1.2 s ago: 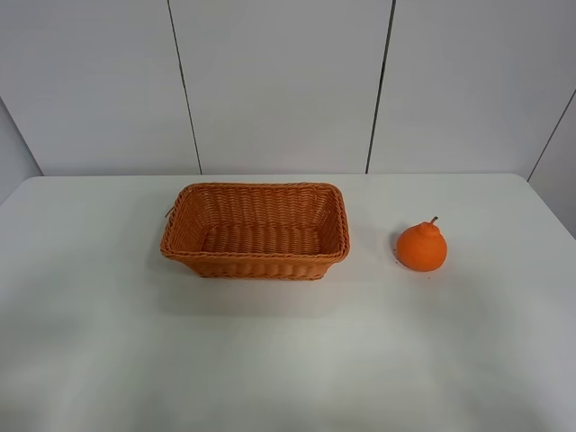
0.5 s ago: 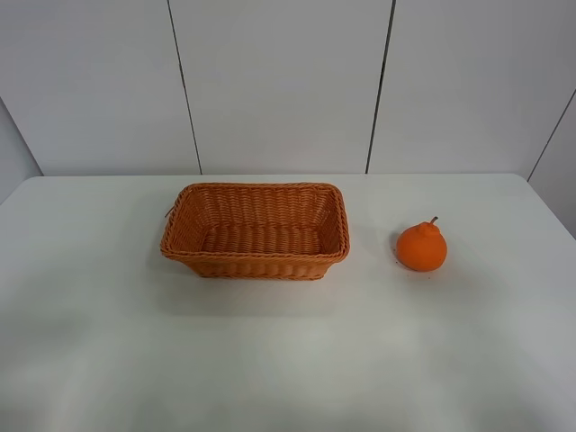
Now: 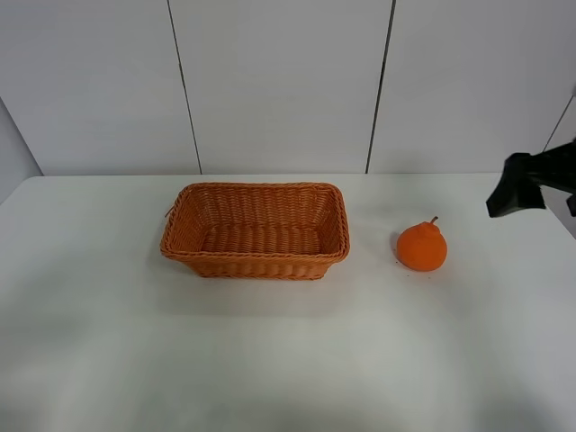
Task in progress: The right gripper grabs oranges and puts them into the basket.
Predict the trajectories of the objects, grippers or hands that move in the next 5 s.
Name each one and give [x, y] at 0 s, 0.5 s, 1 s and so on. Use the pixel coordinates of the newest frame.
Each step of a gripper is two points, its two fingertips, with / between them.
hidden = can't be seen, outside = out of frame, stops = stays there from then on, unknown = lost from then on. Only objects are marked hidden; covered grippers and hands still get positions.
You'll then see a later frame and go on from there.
orange fruit with a knobbed top: [421, 247] [421, 247] [422, 247] [424, 247] [437, 217] [422, 180] [353, 142] [273, 201] [264, 228] stops
black right gripper: [491, 216]/[573, 216] [438, 215]/[502, 213] [409, 229]/[463, 226] [401, 256]/[450, 253] [424, 224]/[456, 217] [416, 185]/[438, 174] [347, 147]/[368, 135] [267, 208]/[285, 196] [253, 232]/[285, 216] [269, 197]/[320, 179] [345, 135]/[399, 124]

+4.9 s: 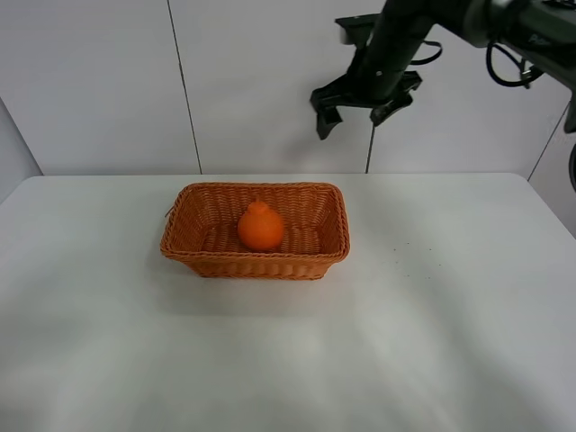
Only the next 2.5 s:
black right gripper: [322, 139]/[375, 125] [425, 142]/[482, 137] [474, 177]/[534, 173] [513, 205]/[574, 202] outside outside

